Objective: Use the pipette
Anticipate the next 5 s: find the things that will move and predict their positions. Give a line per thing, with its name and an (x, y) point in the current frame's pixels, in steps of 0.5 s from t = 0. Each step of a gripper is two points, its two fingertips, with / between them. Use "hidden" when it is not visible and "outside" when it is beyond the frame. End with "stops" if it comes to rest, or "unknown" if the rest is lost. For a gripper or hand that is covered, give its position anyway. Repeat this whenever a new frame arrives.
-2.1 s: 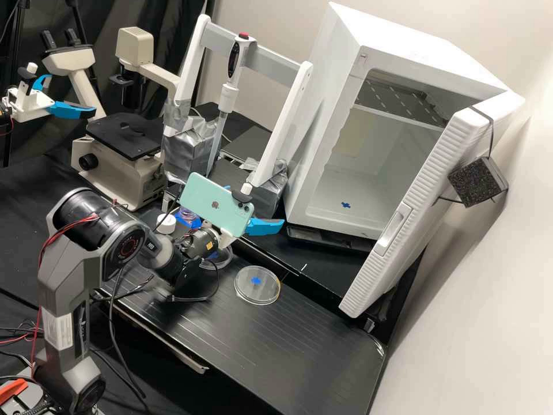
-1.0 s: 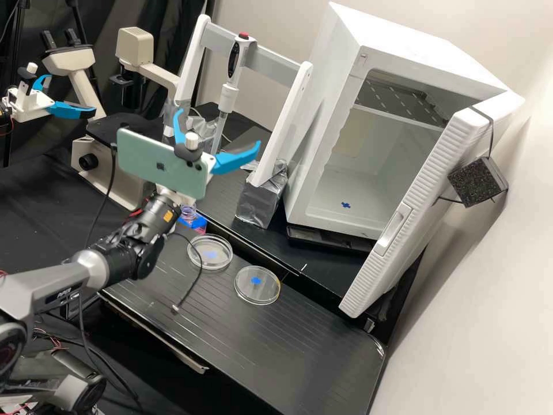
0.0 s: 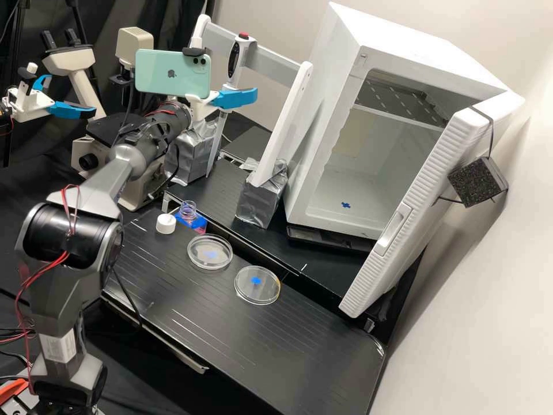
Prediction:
white pipette with red button: (229, 99) (229, 99) (229, 99) (229, 99) (229, 100) (230, 100) (230, 100) (231, 99) (236, 90) (226, 105) (218, 125)
robot's right gripper: (254, 93)/(193, 81) (253, 90)/(237, 85) (244, 91)/(228, 86) (244, 92)/(228, 87) (243, 94)/(228, 89) (243, 94)/(228, 89) (243, 94)/(228, 89) (245, 93)/(229, 87) (261, 74)/(245, 68) (238, 108)/(221, 100) (234, 119)/(218, 111)

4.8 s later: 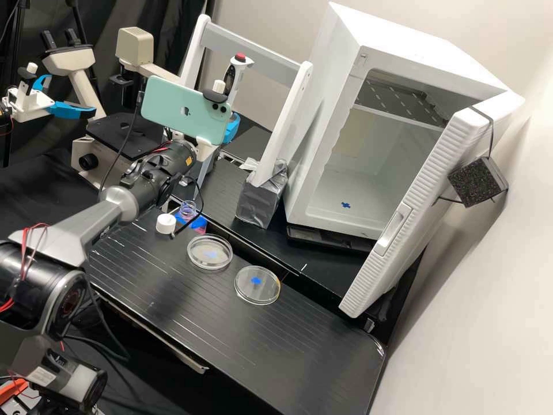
white pipette with red button: (219, 124) (215, 126) (213, 134) (211, 146) (207, 154) (205, 160) (202, 167) (205, 160) (210, 150) (215, 139) (218, 148)
robot's right gripper: (236, 118)/(219, 110) (229, 121)/(213, 113) (230, 125)/(214, 117) (227, 147)/(211, 138) (220, 142)/(204, 134) (218, 158)/(203, 150) (213, 168)/(198, 160) (210, 164)/(195, 156) (227, 144)/(211, 134) (233, 134)/(216, 122) (258, 165)/(241, 152)

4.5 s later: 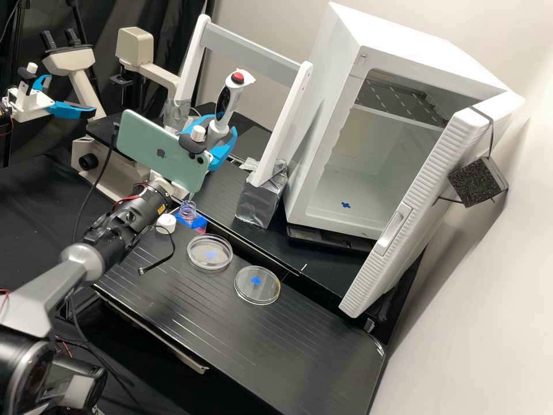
white pipette with red button: (215, 139) (218, 148) (220, 156) (220, 159) (214, 153) (212, 156) (213, 169) (213, 169) (221, 135) (220, 113) (219, 91)
robot's right gripper: (233, 134)/(216, 122) (258, 165)/(241, 152) (259, 173)/(240, 160) (255, 158)/(236, 148) (235, 147)/(215, 142) (229, 152)/(209, 147) (231, 164)/(212, 159) (231, 164)/(211, 159) (241, 128)/(221, 123) (263, 86)/(243, 78) (213, 37)/(192, 33)

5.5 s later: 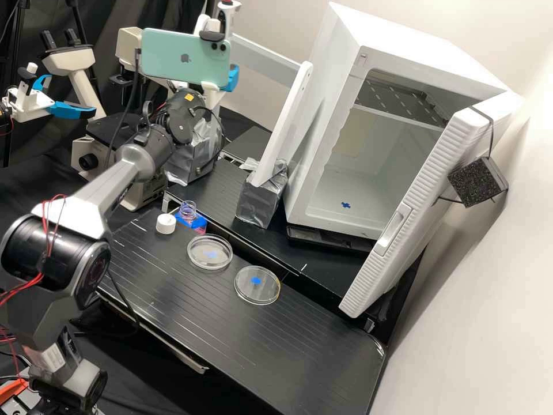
white pipette with red button: (218, 69) (232, 78) (234, 93) (226, 99) (232, 99) (224, 98) (215, 91) (223, 81) (227, 84) (232, 87) (233, 92)
robot's right gripper: (238, 68)/(220, 64) (252, 73)/(235, 68) (251, 90)/(235, 84) (241, 93)/(225, 87) (244, 97)/(227, 91) (259, 89)/(243, 82) (217, 93)/(200, 89) (245, 53)/(225, 45) (227, 75)/(209, 70) (246, 75)/(229, 70) (240, 94)/(223, 89)

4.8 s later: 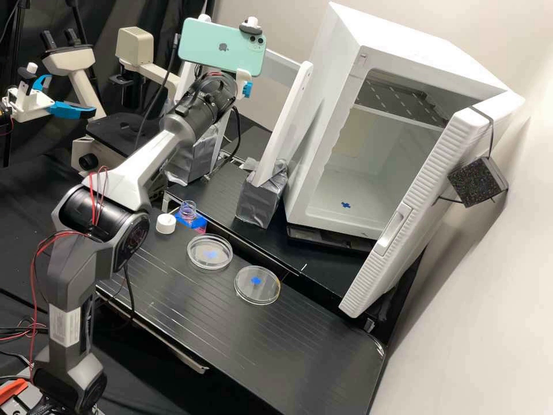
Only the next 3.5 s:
white pipette with red button: (234, 88) (232, 97) stops
robot's right gripper: (246, 83)/(228, 78) (241, 96)/(224, 90) (262, 108)/(200, 88) (258, 106)/(188, 78) (248, 192)/(183, 160) (253, 236)/(194, 184) (255, 189)/(188, 150) (287, 193)/(231, 145)

